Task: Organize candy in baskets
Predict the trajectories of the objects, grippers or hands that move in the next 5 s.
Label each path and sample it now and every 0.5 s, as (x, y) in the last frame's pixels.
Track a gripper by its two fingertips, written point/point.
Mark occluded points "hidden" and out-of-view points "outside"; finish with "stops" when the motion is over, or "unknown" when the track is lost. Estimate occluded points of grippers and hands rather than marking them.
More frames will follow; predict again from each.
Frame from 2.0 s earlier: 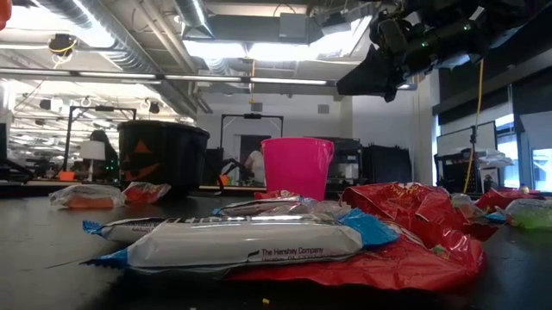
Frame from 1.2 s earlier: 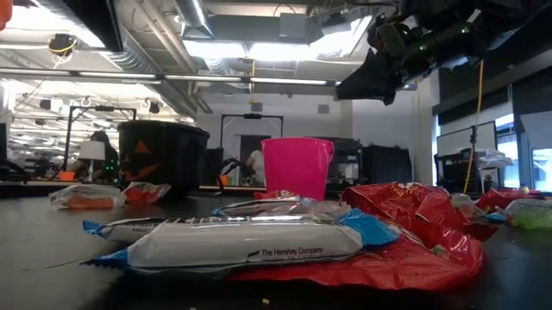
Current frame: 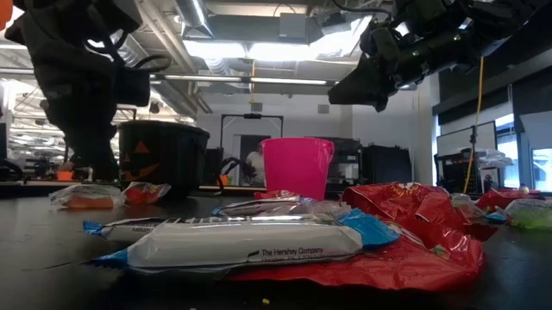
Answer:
orange gummy in clear wrapper: (87, 197) (87, 197) (88, 198) (116, 168) (187, 103) (244, 69) (258, 75) (261, 90) (257, 92) (251, 89) (250, 88)
left gripper: (109, 183)/(118, 180) (110, 185)/(119, 182) (103, 196)/(111, 194) (125, 169)/(131, 168) (194, 101)/(198, 98) (252, 65)/(255, 62) (266, 73)/(269, 69) (268, 88)/(272, 84) (265, 87)/(269, 83) (260, 82)/(265, 77) (260, 82)/(265, 77)
right gripper: (328, 93)/(332, 104) (328, 93)/(331, 104) (328, 93)/(331, 104) (328, 94)/(331, 105) (325, 84)/(328, 95) (319, 61)/(322, 74) (301, 52)/(303, 65) (270, 64)/(273, 76) (263, 76)/(267, 87) (264, 86)/(267, 97) (263, 87)/(265, 92)

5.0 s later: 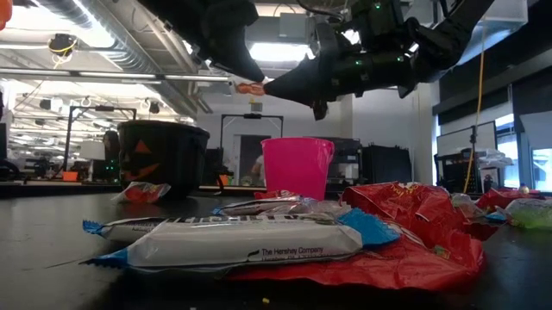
orange gummy in clear wrapper: (250, 88) (249, 91) (276, 117) (292, 132) hidden hidden hidden hidden hidden hidden hidden
red gummy in clear wrapper: (143, 193) (143, 193) (143, 193) (143, 193) (143, 193) (143, 193) (142, 193) (146, 190) (177, 152) (241, 75) (268, 41)
left gripper: (260, 82)/(265, 77) (254, 84)/(258, 77) (227, 85)/(234, 80) (205, 92)/(213, 88) (183, 114)/(192, 110) (158, 157)/(170, 154) (140, 189)/(151, 187) (144, 193)/(149, 192) (180, 151)/(185, 149) (243, 70)/(247, 66) (265, 33)/(270, 26)
right gripper: (263, 87)/(265, 92) (264, 88)/(266, 94) (287, 112)/(289, 117) (299, 126)/(304, 131) (294, 114)/(302, 120) (287, 83)/(292, 91) (282, 64)/(286, 74) (283, 65)/(287, 77) (281, 64)/(284, 76) (274, 55)/(275, 68) (269, 51)/(270, 63)

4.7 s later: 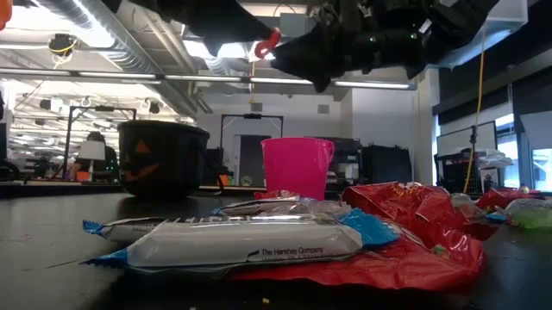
red gummy in clear wrapper: (267, 44) (269, 40) (270, 35) (279, 55) (294, 100) (301, 118) hidden hidden hidden hidden hidden
yellow gummy in clear wrapper: hidden hidden hidden hidden hidden hidden hidden hidden hidden (342, 186) (324, 121)
left gripper: (268, 38)/(273, 33) (264, 30)/(268, 22) (259, 21)/(263, 11) (232, 26)/(237, 15) (186, 51)/(195, 42) (174, 69)/(184, 61) (182, 75)/(192, 66) (200, 81)/(210, 73) (205, 82)/(214, 73) stops
right gripper: (272, 51)/(272, 65) (268, 51)/(268, 62) (264, 51)/(265, 59) (272, 71)/(274, 76) (294, 108)/(296, 113) (312, 114)/(317, 120) (334, 123)/(344, 127) (356, 160)/(365, 163) (359, 190)/(369, 194) (350, 187)/(356, 189) (326, 117)/(330, 121)

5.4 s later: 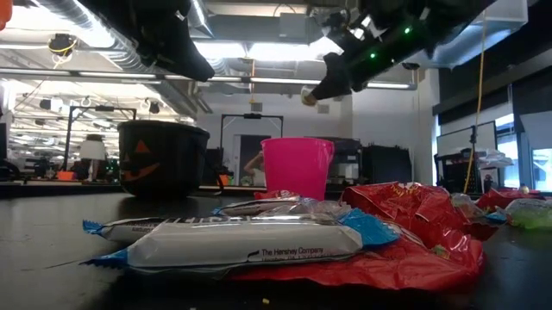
small red candy packet: (278, 197) (278, 197) (278, 197) (278, 197) (278, 196) (278, 194) (275, 161) (261, 103) (260, 85) stops
left gripper: (205, 82)/(215, 73) (205, 82)/(215, 73) (205, 82)/(215, 73) (205, 82)/(215, 73) (204, 82)/(214, 73) (203, 82)/(213, 73) (203, 83)/(213, 73) (215, 83)/(227, 70) (240, 89)/(248, 71) (241, 89)/(250, 71) (243, 105)/(249, 92)
right gripper: (310, 94)/(315, 99) (311, 94)/(317, 102) (304, 96)/(311, 104) (294, 96)/(298, 101) (295, 133)/(300, 140) (296, 169)/(302, 179) (291, 151)/(297, 159) (275, 97)/(280, 106) (264, 78)/(270, 85) (265, 80)/(271, 87) (260, 77)/(264, 83)

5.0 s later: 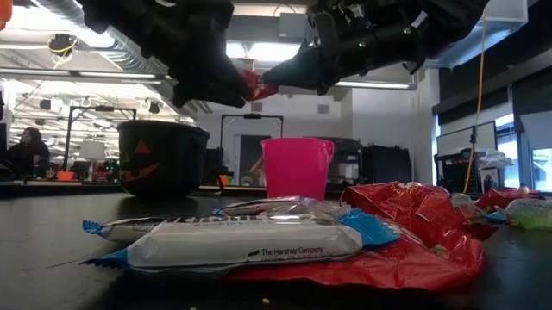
small red candy packet: (257, 85) (247, 79) (231, 69) hidden hidden hidden hidden hidden hidden hidden hidden
left gripper: (243, 105)/(249, 92) (233, 93)/(237, 87) (214, 80)/(218, 73) outside outside outside outside outside outside outside outside
right gripper: (260, 77)/(264, 83) (262, 78)/(266, 86) (265, 85)/(270, 95) (267, 92)/(274, 103) (267, 93)/(274, 104) (271, 101)/(278, 112) (305, 149)/(310, 154) (320, 186)/(327, 192) (317, 201)/(327, 205) (321, 204)/(325, 207) (326, 186)/(330, 189)

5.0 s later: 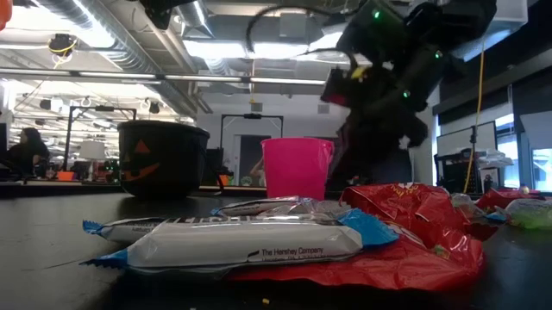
white and blue candy bar: hidden hidden hidden hidden hidden hidden hidden hidden (332, 183) (314, 183) hidden
left gripper: outside outside (212, 9)/(215, 2) (213, 13)/(216, 5) (213, 13)/(216, 5) (213, 13)/(216, 5) (212, 16)/(215, 9) (211, 17)/(215, 9) (211, 17)/(215, 9) (210, 30)/(213, 18) (211, 62)/(214, 46)
right gripper: (326, 186)/(330, 189) (323, 171)/(328, 174) (317, 204)/(323, 208) (317, 205)/(322, 208) (329, 198)/(335, 201) (342, 191)/(348, 194) (352, 202)/(361, 206) (355, 205)/(360, 207) (349, 183)/(354, 186) (334, 145)/(339, 149) (328, 132)/(332, 136)

